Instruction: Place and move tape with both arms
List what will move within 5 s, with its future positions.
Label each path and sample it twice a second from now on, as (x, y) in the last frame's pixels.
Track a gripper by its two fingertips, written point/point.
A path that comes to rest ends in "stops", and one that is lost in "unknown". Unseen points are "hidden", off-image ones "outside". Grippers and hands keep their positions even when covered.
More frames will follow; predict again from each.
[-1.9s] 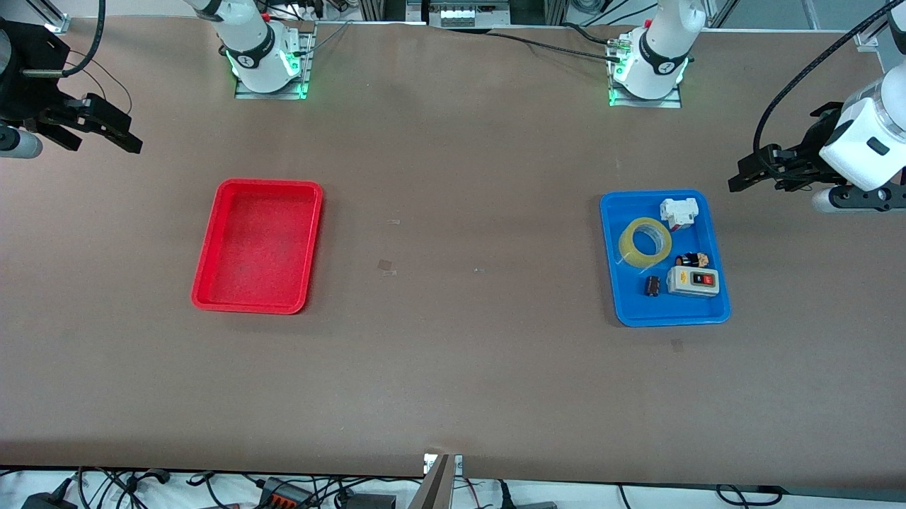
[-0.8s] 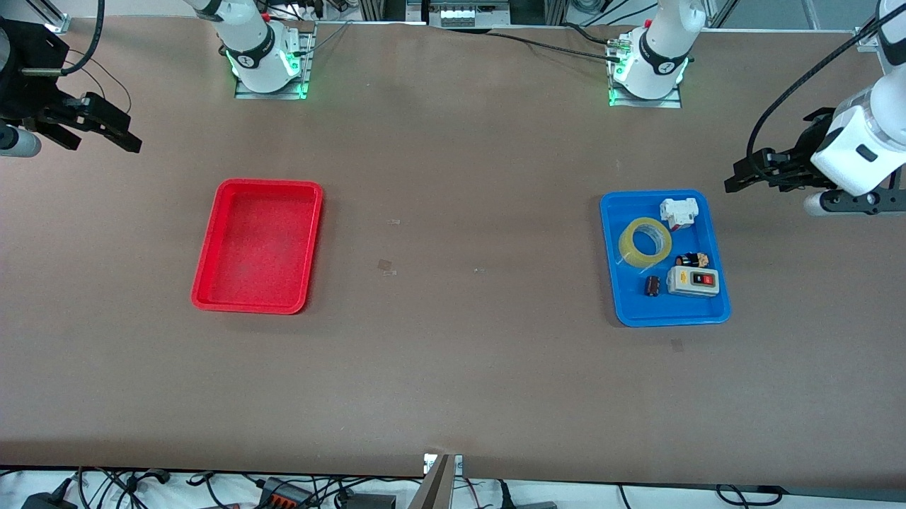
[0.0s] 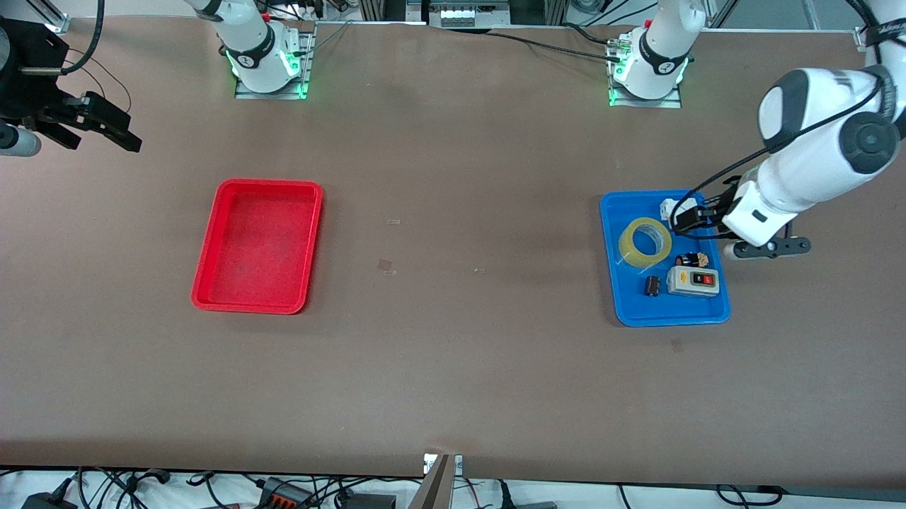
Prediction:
yellow tape roll: (644, 243) (644, 243) (644, 243) (643, 242) (641, 241) (633, 227) (626, 213) (581, 223) (529, 237) (495, 246) (493, 246)
robot's left gripper: (681, 230)/(724, 226) (661, 230)/(700, 228) (649, 234)/(686, 233) (640, 237)/(676, 238) (649, 239)/(663, 240) (656, 239)/(665, 239) (655, 217)/(666, 217) (565, 213)/(575, 213) (521, 232)/(531, 231) (506, 244)/(515, 244) (502, 243)/(513, 242)

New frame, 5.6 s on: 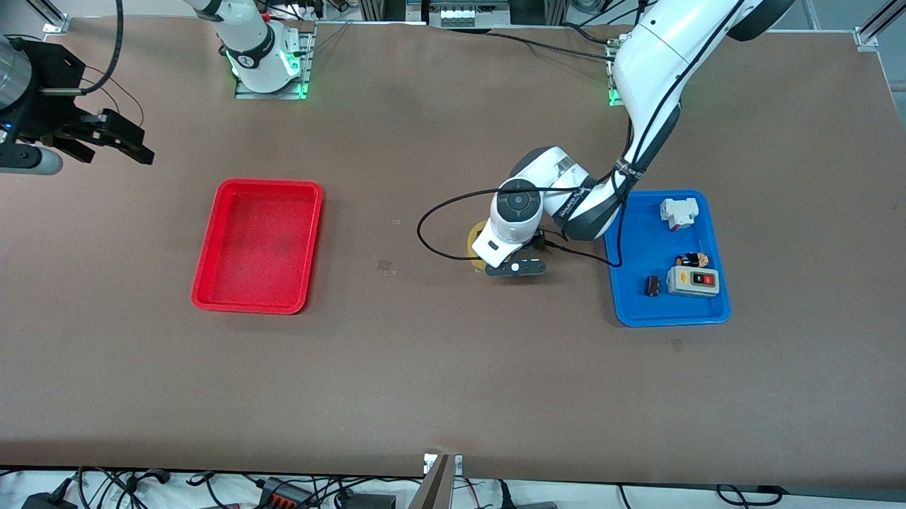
yellow tape roll: (490, 246) (490, 246) (490, 246) (490, 246) (490, 246) (490, 246) (490, 246) (491, 247) (491, 246) (464, 248) (381, 250)
robot's left gripper: (491, 245)/(524, 243) (521, 240)/(561, 236) (603, 223)/(650, 218) (715, 217)/(767, 205) (761, 217)/(815, 211) (752, 201)/(808, 202) (749, 174)/(807, 179) (749, 167)/(806, 170) stops
robot's right gripper: (83, 152)/(142, 156) (161, 185)/(219, 182) (284, 216)/(335, 211) (385, 234)/(428, 232) (432, 237)/(470, 239) (448, 241)/(484, 243) (454, 245)/(490, 246) (460, 248)/(491, 249) (466, 250)/(476, 250) (444, 245)/(455, 246) (348, 254)/(360, 256)

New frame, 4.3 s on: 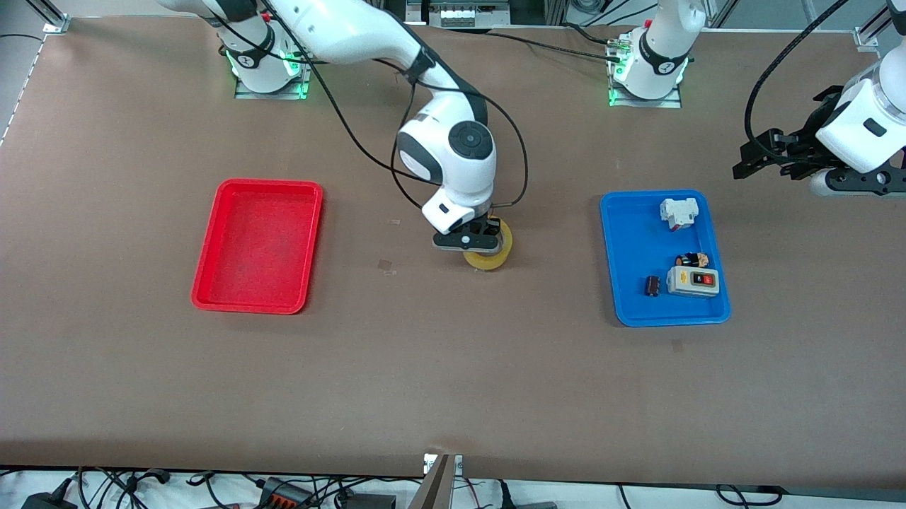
yellow tape roll: (487, 245) (422, 253) (309, 246) (253, 233) (255, 237) (258, 240) stops
robot's left gripper: (743, 171)/(799, 172) (745, 170)/(801, 171) (744, 170)/(800, 171) (744, 170)/(800, 171) (744, 170)/(800, 171) (744, 170)/(800, 171) (744, 170)/(800, 171) (744, 170)/(800, 171) (745, 170)/(801, 170) (767, 169)/(824, 169) (766, 169)/(822, 169)
robot's right gripper: (460, 245)/(470, 246) (391, 253)/(402, 255) (277, 247)/(288, 249) (228, 237)/(238, 237) (226, 245)/(236, 245) (235, 246)/(245, 245) (214, 248)/(251, 247) (163, 233)/(207, 233) (106, 177)/(159, 180) (54, 138)/(115, 142) (36, 144)/(96, 151)

